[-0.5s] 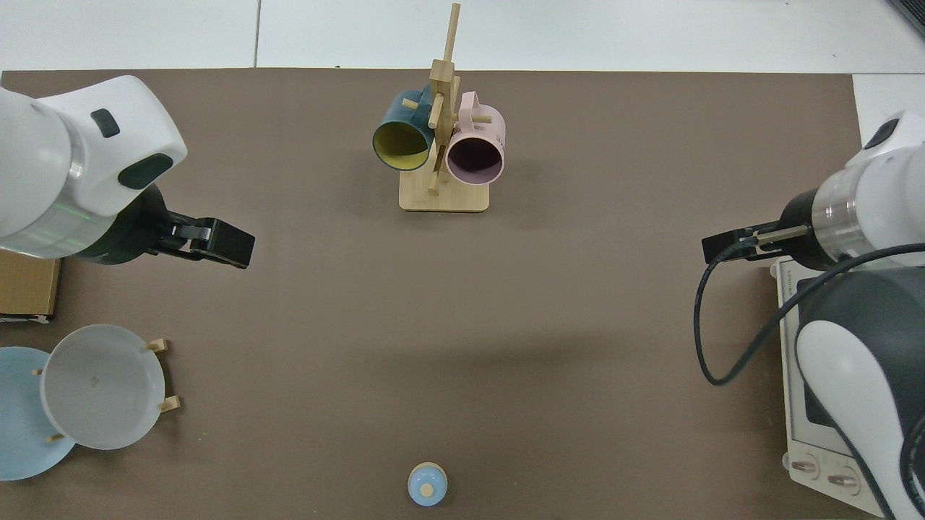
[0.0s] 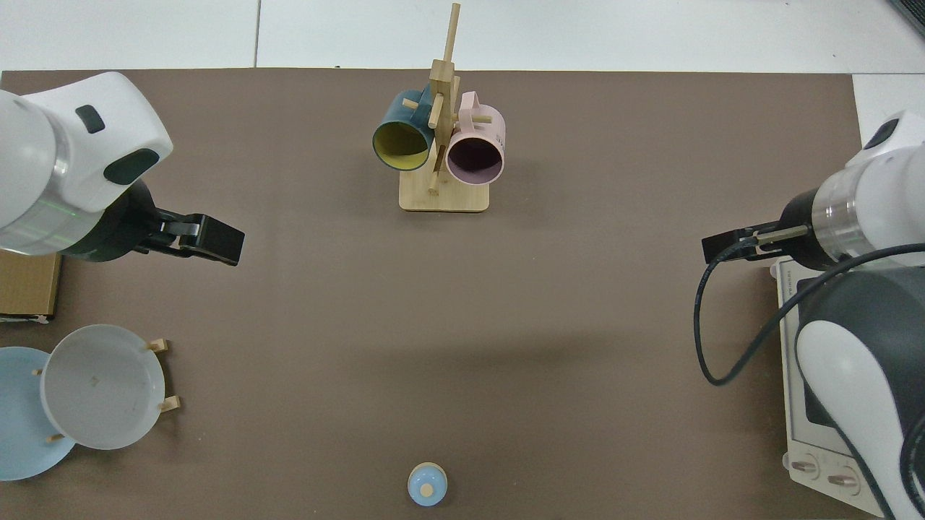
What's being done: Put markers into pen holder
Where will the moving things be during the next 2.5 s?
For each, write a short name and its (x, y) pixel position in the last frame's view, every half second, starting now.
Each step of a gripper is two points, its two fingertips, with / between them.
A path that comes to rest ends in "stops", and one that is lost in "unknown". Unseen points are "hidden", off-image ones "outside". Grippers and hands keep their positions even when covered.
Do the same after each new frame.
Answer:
robot's left gripper: (234, 256)/(149, 246) (220, 252)/(135, 244) (189, 249)/(101, 239) (158, 259)/(70, 247) (136, 291)/(50, 277) (137, 292)/(50, 278)

